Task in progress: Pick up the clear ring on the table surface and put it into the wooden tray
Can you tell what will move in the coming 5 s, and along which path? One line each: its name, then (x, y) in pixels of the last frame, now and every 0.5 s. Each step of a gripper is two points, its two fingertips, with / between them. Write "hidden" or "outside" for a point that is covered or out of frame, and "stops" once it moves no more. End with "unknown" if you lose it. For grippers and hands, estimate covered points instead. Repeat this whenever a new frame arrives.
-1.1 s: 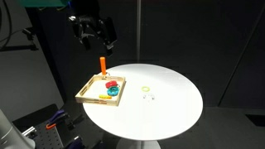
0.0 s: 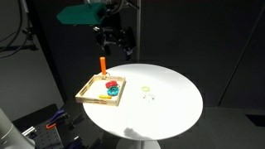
gripper: (128, 62)/(110, 57) (145, 67)/(129, 62) (154, 70)/(140, 65) (158, 76)/(144, 71) (159, 84)/(146, 79) (158, 92)/(146, 87) (157, 98)/(145, 93) (156, 98)/(145, 93) (156, 98)/(144, 93) stops

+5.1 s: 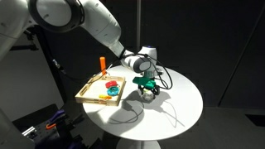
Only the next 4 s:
clear plastic ring: (148, 98) (149, 97) (149, 96) (149, 93) (140, 85) (130, 77) (121, 71) (109, 78) (96, 91)
gripper: (154, 99)/(143, 95) (155, 98)/(144, 95) (155, 100)/(144, 96) (156, 95)/(146, 92) (152, 81)/(142, 79) (139, 75)/(129, 72) (126, 75)/(116, 72) (116, 79)/(104, 76) (115, 81)/(103, 77)

